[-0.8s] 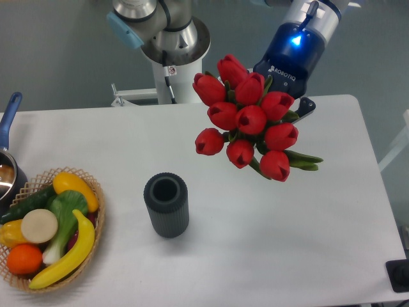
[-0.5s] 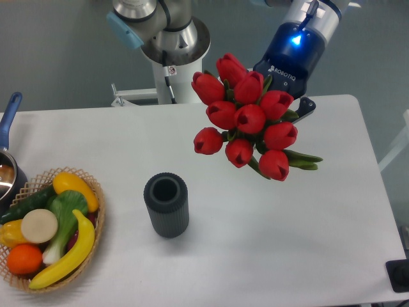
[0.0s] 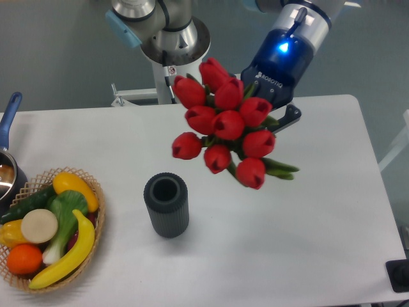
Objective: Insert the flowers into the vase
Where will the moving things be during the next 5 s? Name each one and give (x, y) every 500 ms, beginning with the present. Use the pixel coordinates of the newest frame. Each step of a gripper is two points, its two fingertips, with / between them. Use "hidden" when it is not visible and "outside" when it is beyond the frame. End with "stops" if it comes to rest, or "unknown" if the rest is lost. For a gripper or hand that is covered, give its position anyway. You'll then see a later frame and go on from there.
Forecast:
red tulip bouquet: (228, 126) (176, 146) (149, 133) (148, 134) (155, 140) (159, 149) (162, 162) (163, 169) (164, 177) (164, 182) (163, 183)
gripper: (238, 153)/(224, 145) (201, 172)/(188, 163) (162, 172)/(153, 162) (150, 166)/(142, 157) (157, 171)/(150, 161) (160, 179)/(152, 169) (160, 186)/(153, 176) (159, 188)/(152, 179) (162, 194)/(155, 185) (165, 197)/(157, 188) (165, 199)/(158, 189)

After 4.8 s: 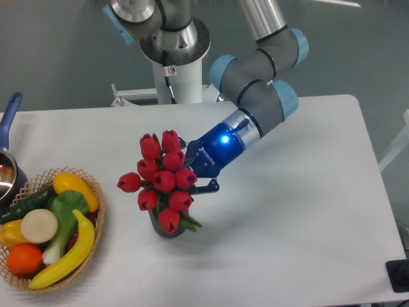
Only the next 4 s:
gripper: (165, 197)/(157, 188) (165, 200)/(158, 191) (166, 199)/(158, 190) (171, 202)/(158, 186) (175, 204)/(157, 181) (196, 201)/(167, 170) (201, 189)/(170, 162) (214, 162)/(182, 142) (260, 125)/(230, 111)

